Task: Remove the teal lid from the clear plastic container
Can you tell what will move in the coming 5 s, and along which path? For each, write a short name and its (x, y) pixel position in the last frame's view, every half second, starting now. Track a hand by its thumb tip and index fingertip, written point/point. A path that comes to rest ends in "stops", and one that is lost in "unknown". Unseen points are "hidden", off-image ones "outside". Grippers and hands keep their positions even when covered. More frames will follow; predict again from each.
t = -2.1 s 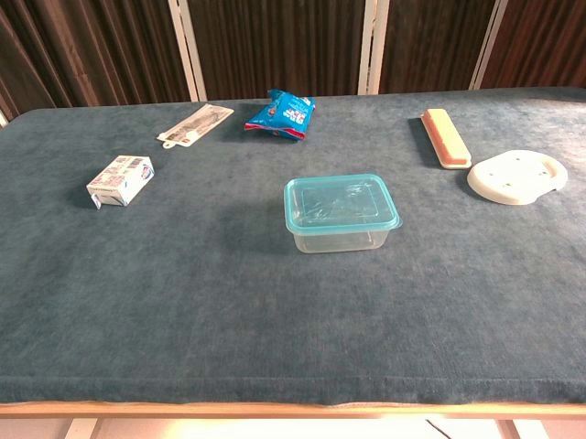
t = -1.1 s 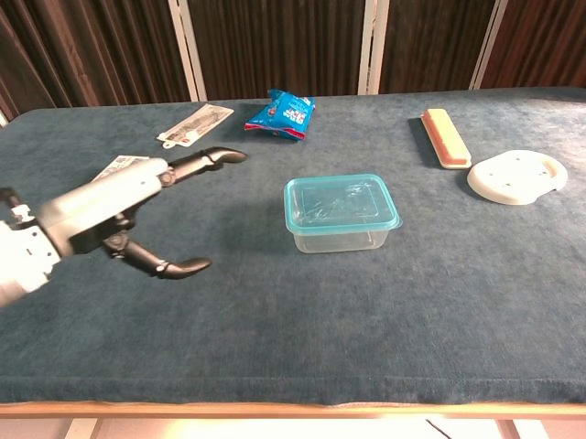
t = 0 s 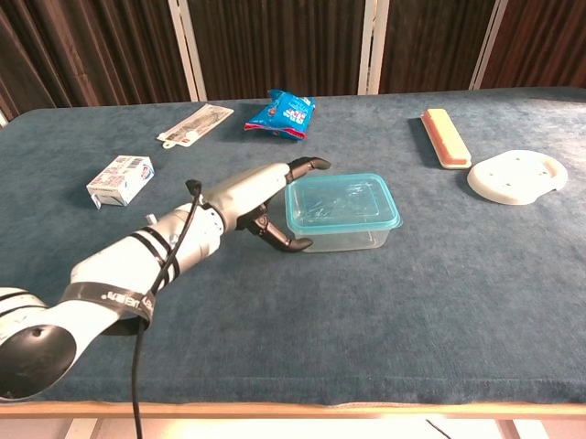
teal plastic lid: (341, 203) (344, 204) (355, 215) (361, 241) (356, 247) (356, 251) (353, 252) stops
clear plastic container: (341, 216) (344, 218) (355, 229) (360, 256) (355, 262) (355, 265) (353, 266) stops
left robot hand: (312, 241)/(330, 166) (317, 251)/(336, 177) (324, 261)/(345, 201) (324, 291)/(349, 226) (318, 297)/(344, 234) (319, 301)/(344, 239) (316, 302)/(341, 241) (315, 303)/(340, 241) (315, 304)/(340, 243) stops
right robot hand: outside outside outside (566, 271)/(509, 157) (478, 309)/(411, 233) (436, 296)/(408, 258) (421, 290)/(409, 265) (416, 293)/(405, 269) (413, 292)/(402, 267) (411, 290)/(401, 264) (411, 286)/(401, 260)

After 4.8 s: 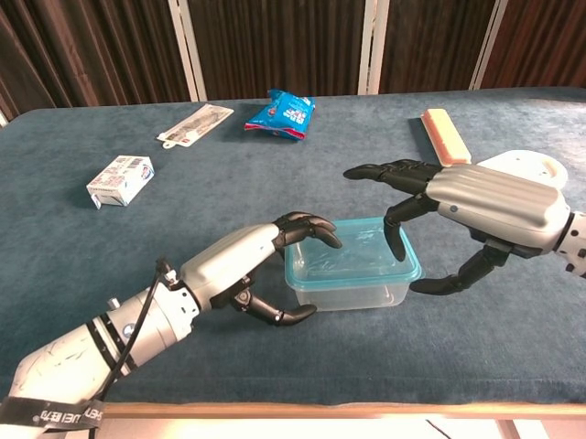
teal plastic lid: (351, 253) (352, 254) (353, 255) (353, 257) (354, 259) (353, 260) (352, 261) (350, 260) (348, 251) (348, 234) (347, 200)
clear plastic container: (351, 268) (352, 269) (353, 270) (353, 271) (355, 275) (355, 276) (353, 278) (351, 277) (350, 273) (358, 274) (361, 275)
left robot hand: (316, 307)/(341, 246) (317, 309)/(343, 248) (317, 311)/(343, 250) (318, 312)/(344, 250) (318, 316)/(346, 254) (317, 318)/(346, 255) (315, 319)/(345, 256) (312, 317)/(342, 256) (309, 319)/(344, 246) (307, 308)/(344, 222) (296, 265)/(326, 169)
right robot hand: (410, 286)/(401, 260) (411, 286)/(402, 260) (413, 287)/(402, 260) (408, 281)/(397, 255) (403, 276)/(392, 249) (392, 278)/(396, 255) (386, 279)/(400, 260) (385, 269)/(404, 257) (385, 257)/(406, 249) (382, 243)/(406, 237) (383, 220)/(409, 213)

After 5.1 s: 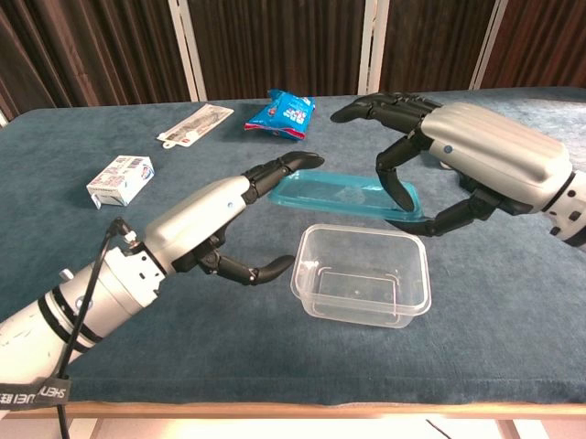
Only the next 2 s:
teal plastic lid: (347, 195) (399, 145) (502, 156) (503, 204) (494, 225)
left robot hand: (294, 259)/(323, 161) (227, 212)/(252, 121) (141, 189)/(158, 102) (130, 209)/(149, 126) (61, 212)/(85, 116)
right robot hand: (384, 217)/(409, 209) (430, 165)/(464, 161) (528, 172)/(559, 168) (526, 226)/(549, 220) (576, 237)/(520, 168)

